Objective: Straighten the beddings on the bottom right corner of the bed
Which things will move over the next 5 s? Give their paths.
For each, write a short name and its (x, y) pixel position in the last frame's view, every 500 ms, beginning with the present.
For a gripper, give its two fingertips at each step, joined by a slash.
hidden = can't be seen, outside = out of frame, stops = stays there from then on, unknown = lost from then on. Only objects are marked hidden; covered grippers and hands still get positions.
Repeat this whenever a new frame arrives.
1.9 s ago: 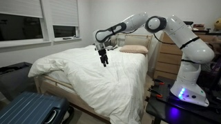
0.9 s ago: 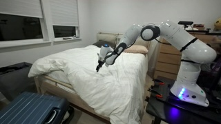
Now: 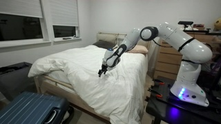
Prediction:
gripper: (104, 74)/(100, 76) (105, 78)/(101, 81) (104, 79)/(102, 80) (104, 80)/(104, 80) (104, 80)/(104, 80) (104, 77)/(104, 77) (103, 75)/(103, 75) (104, 73)/(104, 73) (106, 71)/(106, 71) (108, 70)/(108, 70) (109, 70)/(110, 70)

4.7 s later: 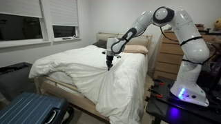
gripper: (108, 70)/(109, 70) (111, 70)/(111, 70) (111, 70)/(111, 70) (109, 73)/(109, 73) (107, 73)/(108, 73) (107, 73)/(107, 73) (105, 73)/(105, 73) (104, 73)/(104, 73) (91, 78)/(94, 81) (83, 70)/(88, 77) (89, 70)/(93, 77)

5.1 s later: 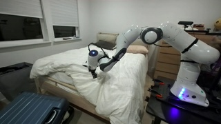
gripper: (90, 71)/(93, 78) (91, 77)/(94, 83) (92, 76)/(95, 82) (93, 77)/(95, 81) (94, 79)/(94, 80) (89, 81)/(90, 81) (85, 81)/(86, 82) (85, 80)/(85, 80) (82, 78)/(83, 79) (62, 90)/(70, 94) (65, 81)/(74, 87)

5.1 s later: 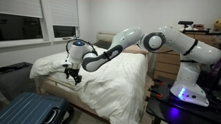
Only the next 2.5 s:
gripper: (67, 78)/(75, 84) (74, 67)/(79, 74) (82, 55)/(85, 61) (91, 48)/(92, 53) (98, 47)/(98, 51) (98, 47)/(98, 51)

